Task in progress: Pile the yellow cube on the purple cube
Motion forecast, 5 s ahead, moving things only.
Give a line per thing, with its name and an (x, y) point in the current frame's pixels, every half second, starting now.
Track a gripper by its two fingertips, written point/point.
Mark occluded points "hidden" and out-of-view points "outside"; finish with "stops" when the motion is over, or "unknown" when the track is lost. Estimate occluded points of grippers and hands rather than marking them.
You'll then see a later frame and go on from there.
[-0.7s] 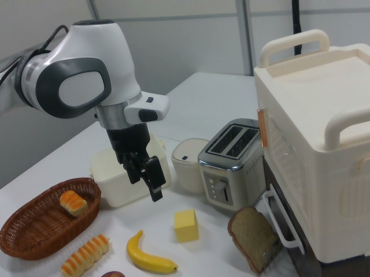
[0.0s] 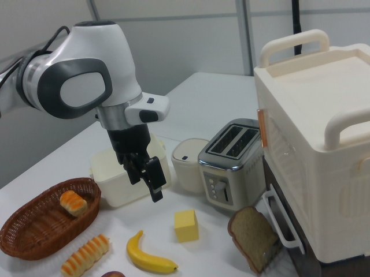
yellow cube: (186, 226) (186, 226) (186, 226) (186, 226) (186, 222) (186, 215) (186, 208) hidden hidden hidden hidden
gripper: (157, 199)/(137, 183) (159, 200)/(139, 185) (187, 196)/(161, 190) (190, 210)/(164, 211) (198, 221)/(171, 223) (198, 229)/(177, 231) (196, 212)/(178, 212) (237, 272)/(211, 267) outside outside outside

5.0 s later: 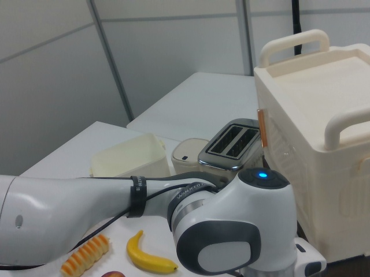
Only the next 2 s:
gripper: outside outside (256, 275)/(212, 258) (167, 200)/(140, 187) (152, 191)/(129, 179)

